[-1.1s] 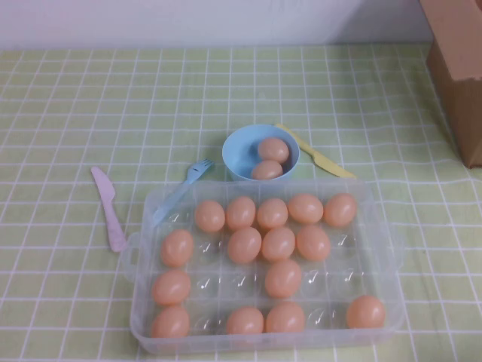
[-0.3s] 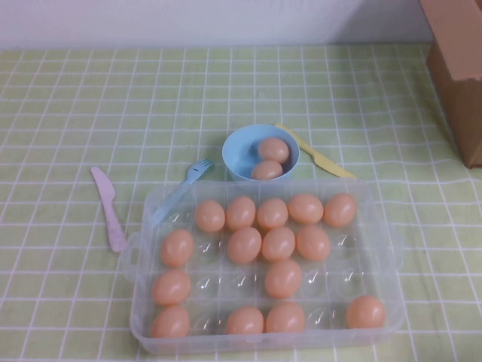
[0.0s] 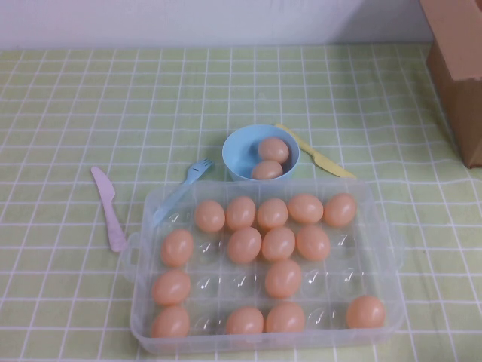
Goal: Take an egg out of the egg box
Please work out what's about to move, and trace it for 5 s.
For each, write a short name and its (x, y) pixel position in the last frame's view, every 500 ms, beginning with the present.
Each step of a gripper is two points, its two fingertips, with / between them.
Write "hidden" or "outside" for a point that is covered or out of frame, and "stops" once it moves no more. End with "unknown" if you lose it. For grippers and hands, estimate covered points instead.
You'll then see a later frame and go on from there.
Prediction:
brown egg: (171, 287) (171, 287) (171, 287) (171, 287) (171, 287) (171, 287) (171, 287) (169, 287) (166, 283) (163, 258) hidden
robot's left gripper: outside outside (18, 318)/(18, 318) (57, 300)/(58, 300) (119, 272)/(119, 272) (184, 273)/(188, 277) (173, 268)/(199, 291) (163, 271)/(188, 294) (162, 277)/(181, 295) (171, 226)/(192, 244) (257, 122)/(277, 138)

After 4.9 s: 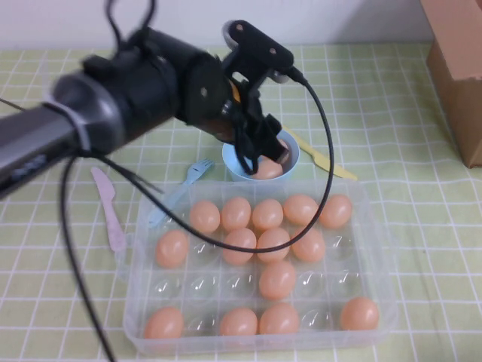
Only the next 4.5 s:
robot's left gripper: (247, 124)/(268, 140) (244, 129)/(263, 143) (240, 135)/(264, 151) (216, 125)/(217, 126) (136, 206)/(136, 206) (85, 284)/(85, 284) outside outside outside outside

